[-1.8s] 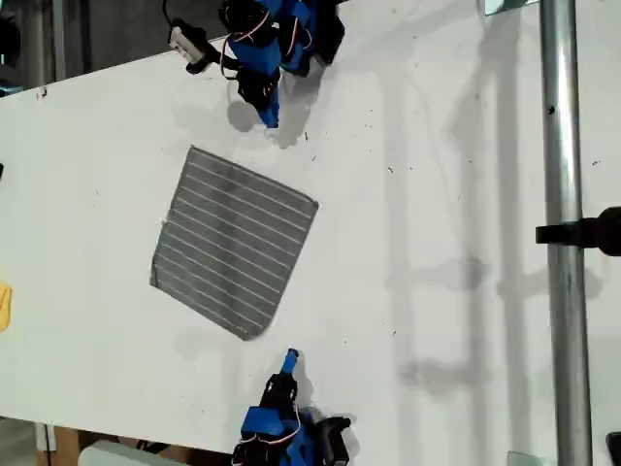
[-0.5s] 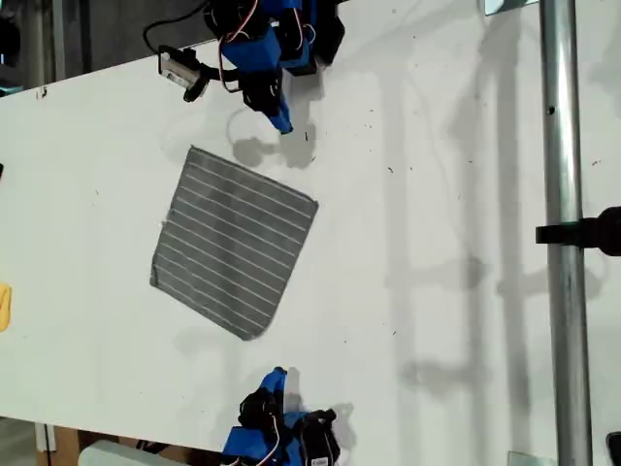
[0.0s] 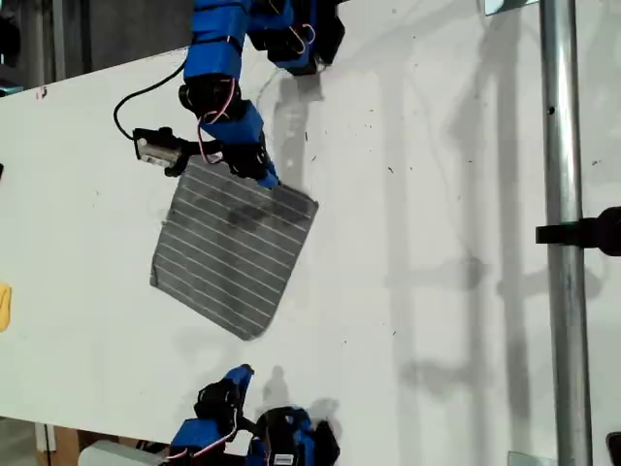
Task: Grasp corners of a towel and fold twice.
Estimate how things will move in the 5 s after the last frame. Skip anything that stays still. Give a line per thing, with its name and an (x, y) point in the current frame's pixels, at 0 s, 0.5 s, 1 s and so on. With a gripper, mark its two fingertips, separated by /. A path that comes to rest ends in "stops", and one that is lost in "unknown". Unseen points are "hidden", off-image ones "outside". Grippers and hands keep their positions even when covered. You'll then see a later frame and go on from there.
gray striped towel: (233, 241) (233, 241) (233, 241) (233, 241) (233, 241) (233, 241) (233, 241) (233, 241) (233, 241) (230, 243) (266, 245)
robot's left gripper: (247, 368)/(247, 368) (242, 367)/(242, 367) (239, 368)/(239, 368) (241, 367)/(240, 367) (241, 367)/(241, 367) (237, 355)/(237, 354) (225, 344)/(229, 321) (243, 332)/(246, 308) (255, 336)/(258, 317) (253, 332)/(253, 331) (269, 330)/(269, 329)
robot's right gripper: (269, 179)/(269, 179) (265, 184)/(267, 198) (260, 183)/(273, 216) (280, 190)/(293, 215) (285, 198)/(286, 201) (286, 201)/(286, 201) (288, 201)/(288, 202) (289, 203)/(289, 203) (288, 203)/(288, 203) (288, 202)/(288, 202) (301, 190)/(301, 190)

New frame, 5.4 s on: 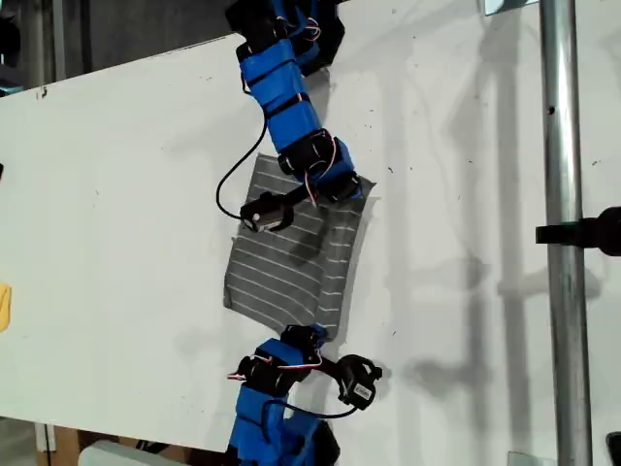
gray striped towel: (296, 247) (276, 239) (245, 231) (246, 230) (248, 232) (249, 233) (249, 234) (249, 234) (248, 239) (247, 233) (260, 181)
robot's left gripper: (318, 341)/(318, 340) (257, 320)/(257, 320) (198, 300)/(198, 300) (223, 304)/(223, 304) (244, 305)/(245, 304) (230, 328)/(234, 306) (241, 365)/(237, 349) (283, 356)/(283, 356) (289, 353)/(289, 353) stops
robot's right gripper: (345, 175)/(345, 175) (285, 161)/(285, 161) (219, 147)/(219, 147) (255, 162)/(255, 162) (269, 162)/(269, 162) (253, 118)/(257, 147) (260, 95)/(250, 136) (268, 96)/(255, 136) (271, 132)/(260, 169) (251, 161)/(249, 168) (256, 97)/(256, 98)

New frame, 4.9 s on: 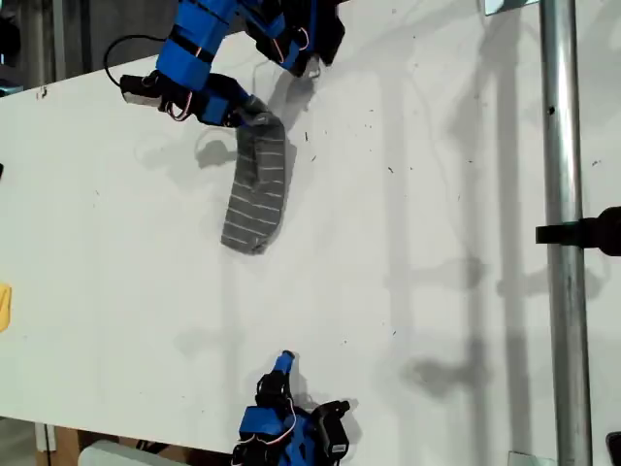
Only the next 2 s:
gray striped towel: (256, 181) (265, 199) (263, 217) stops
robot's right gripper: (253, 103)/(253, 104) (255, 182)/(255, 183) (238, 216)/(234, 238) (189, 176)/(184, 186) (277, 116)/(275, 121)

